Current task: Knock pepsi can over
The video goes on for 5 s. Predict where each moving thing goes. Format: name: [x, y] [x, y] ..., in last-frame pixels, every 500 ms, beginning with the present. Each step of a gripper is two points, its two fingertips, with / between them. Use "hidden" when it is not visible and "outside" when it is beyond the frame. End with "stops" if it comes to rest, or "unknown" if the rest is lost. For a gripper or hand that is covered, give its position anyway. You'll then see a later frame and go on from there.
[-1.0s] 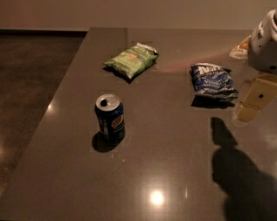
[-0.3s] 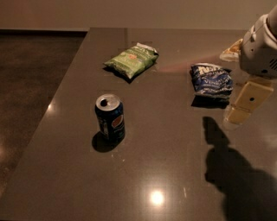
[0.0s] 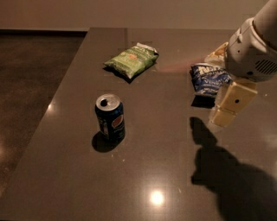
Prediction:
blue Pepsi can: [110, 118] [110, 118] [110, 118] [110, 118] [110, 118] [110, 118] [110, 118] [110, 119] [112, 116] [127, 109] [138, 110]
robot gripper: [213, 129]/[206, 60] [185, 131]/[185, 64] [167, 130]/[174, 63] [150, 135]/[158, 70] [132, 139]/[142, 76] [114, 141]/[126, 79] [101, 146]/[115, 84] [95, 135]/[104, 97] [98, 123]/[109, 95] [113, 117]/[122, 89] [123, 120]/[129, 92]

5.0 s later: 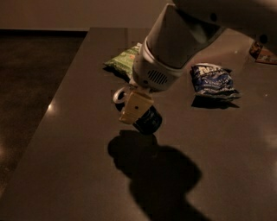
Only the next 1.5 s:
blue Pepsi can: [138, 110] [143, 110] [144, 113] [145, 115]
robot gripper: [123, 120]/[129, 92] [131, 124]/[134, 96] [133, 127]/[135, 100] [133, 129]/[135, 103]

